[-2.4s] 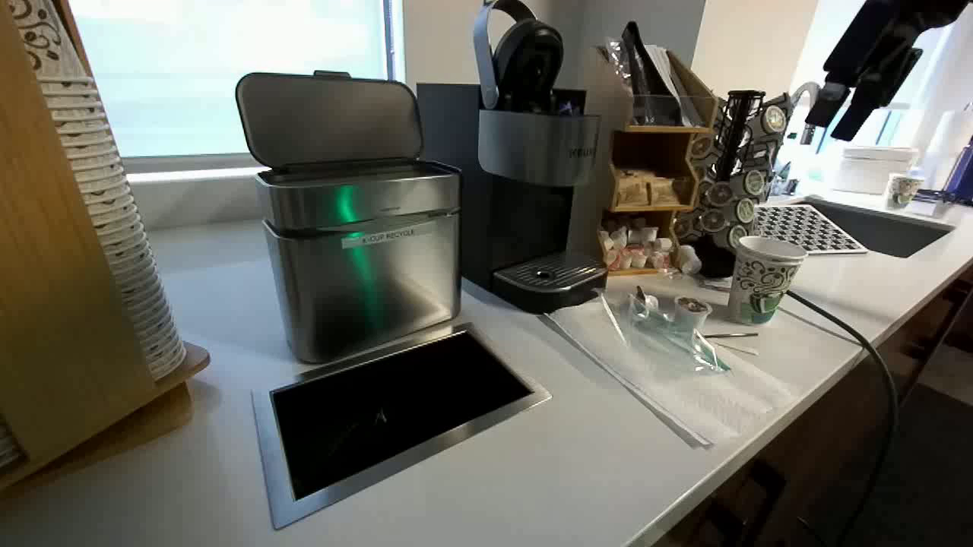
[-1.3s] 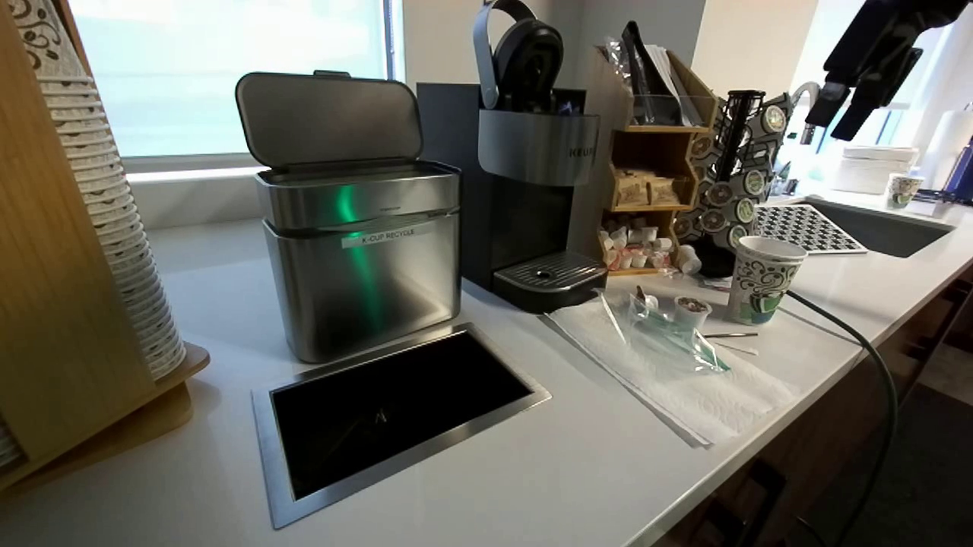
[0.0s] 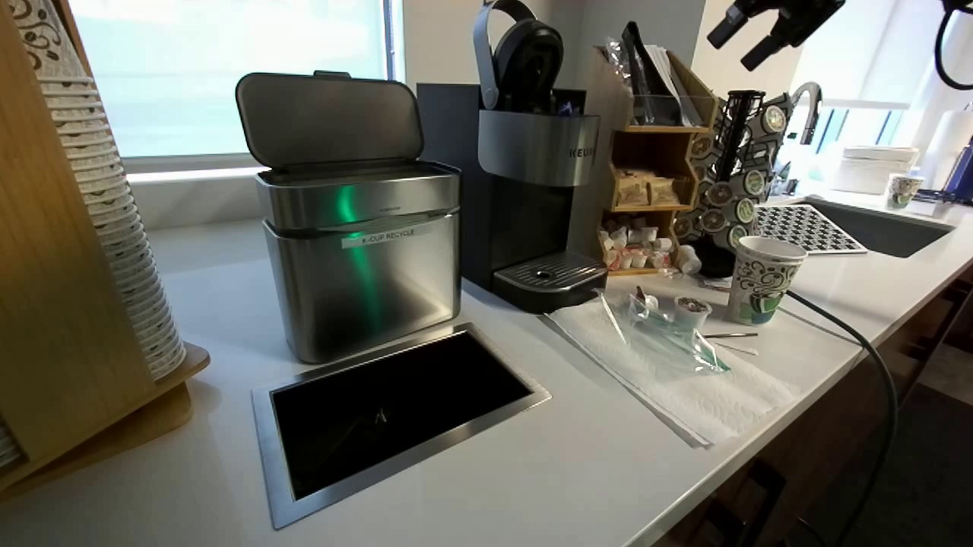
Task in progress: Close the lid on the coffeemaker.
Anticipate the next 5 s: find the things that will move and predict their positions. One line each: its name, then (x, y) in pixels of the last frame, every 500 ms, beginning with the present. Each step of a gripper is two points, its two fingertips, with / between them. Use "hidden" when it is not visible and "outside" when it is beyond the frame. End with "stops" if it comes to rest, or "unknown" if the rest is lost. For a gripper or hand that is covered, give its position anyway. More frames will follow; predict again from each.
black robot gripper: (715, 43)/(748, 65) outside outside outside outside outside (528, 11)/(573, 33) (530, 16)/(576, 38) (543, 24)/(593, 43) (556, 30)/(610, 49) (561, 33)/(620, 55)

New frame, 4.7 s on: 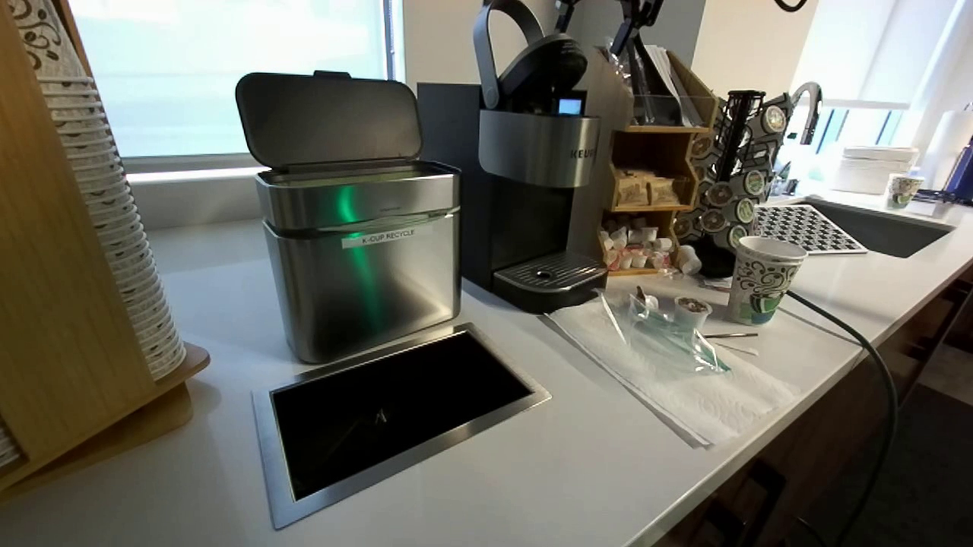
black robot gripper: (559, 32)/(616, 52) (562, 33)/(621, 57) (560, 31)/(619, 56) (524, 2)/(571, 21) (502, 0)/(544, 6) outside (511, 0)/(554, 17) (518, 0)/(564, 17) (532, 0)/(579, 17) (538, 0)/(585, 16) (541, 0)/(585, 3)

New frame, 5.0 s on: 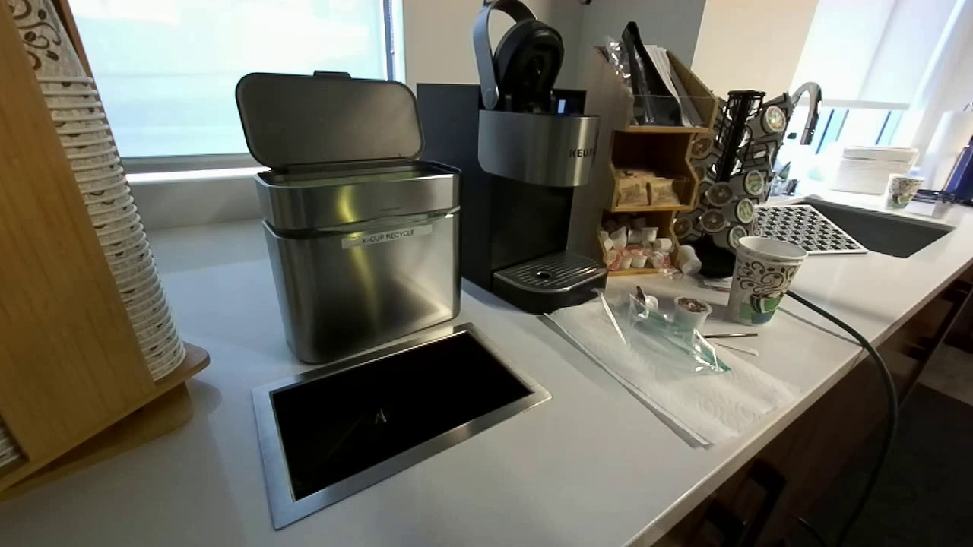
coffeemaker lid with silver handle: (518, 56) (518, 56) (518, 56) (518, 56) (518, 56) (518, 56) (520, 56) (529, 57) (542, 65) (549, 74) (552, 78)
black robot gripper: (541, 0)/(585, 3) (510, 0)/(550, 17) outside outside outside (468, 0)/(508, 15) (472, 0)/(512, 15) (502, 0)/(539, 10) (545, 0)/(577, 9) (564, 0)/(587, 25) (573, 0)/(593, 32)

